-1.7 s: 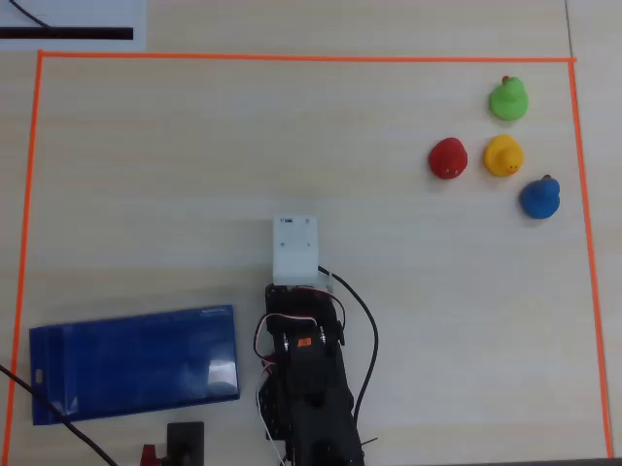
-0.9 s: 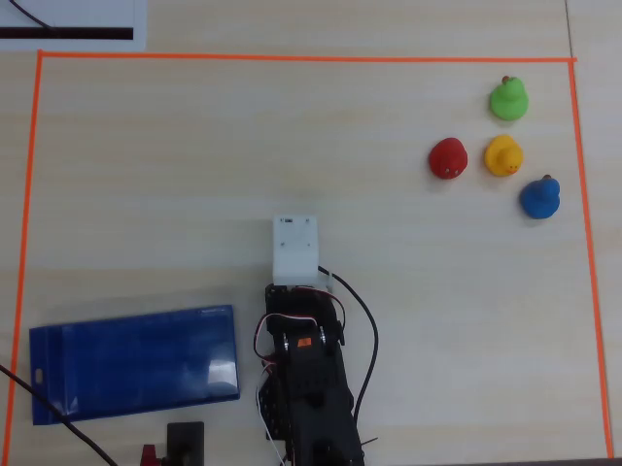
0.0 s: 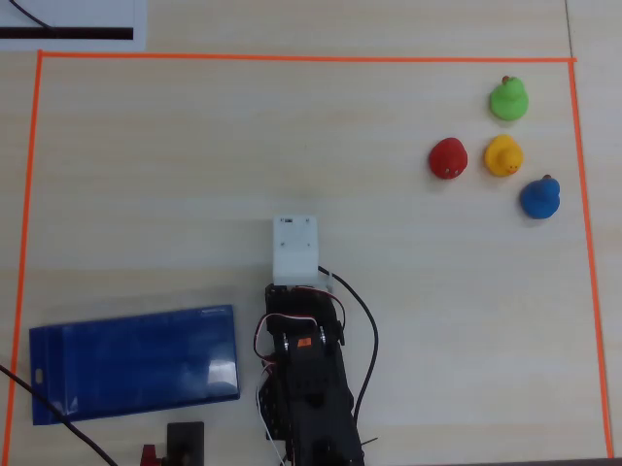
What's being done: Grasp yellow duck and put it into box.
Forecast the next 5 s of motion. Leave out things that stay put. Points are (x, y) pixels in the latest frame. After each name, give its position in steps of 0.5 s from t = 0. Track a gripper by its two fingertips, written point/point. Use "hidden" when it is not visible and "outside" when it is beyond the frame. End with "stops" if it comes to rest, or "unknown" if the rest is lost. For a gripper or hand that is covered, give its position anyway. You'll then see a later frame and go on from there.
black robot gripper: (291, 272)/(299, 272) (291, 272)/(299, 272) (290, 272)/(298, 272) (294, 245)/(303, 245) (358, 153)/(384, 169) (442, 133)/(469, 165) (506, 132)/(531, 175) (492, 127)/(521, 170) (514, 120)/(539, 166) (490, 146)/(518, 181) (488, 141)/(519, 173)

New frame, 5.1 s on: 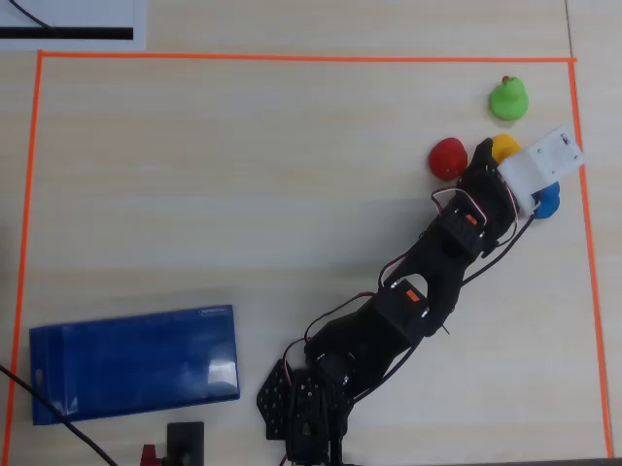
yellow rubber duck: (504, 154) (505, 149) (505, 149) (461, 124) (327, 220) (220, 297) hidden hidden (215, 374) stops
black robot gripper: (490, 139)/(521, 171) (496, 133)/(522, 164) (499, 143)/(519, 161) (459, 118)/(477, 137) (318, 213)/(342, 223) (196, 306)/(223, 306) (160, 367)/(183, 354) (160, 332)/(185, 321) (160, 297)/(187, 287) (197, 280)/(219, 272) (259, 273)/(272, 270)

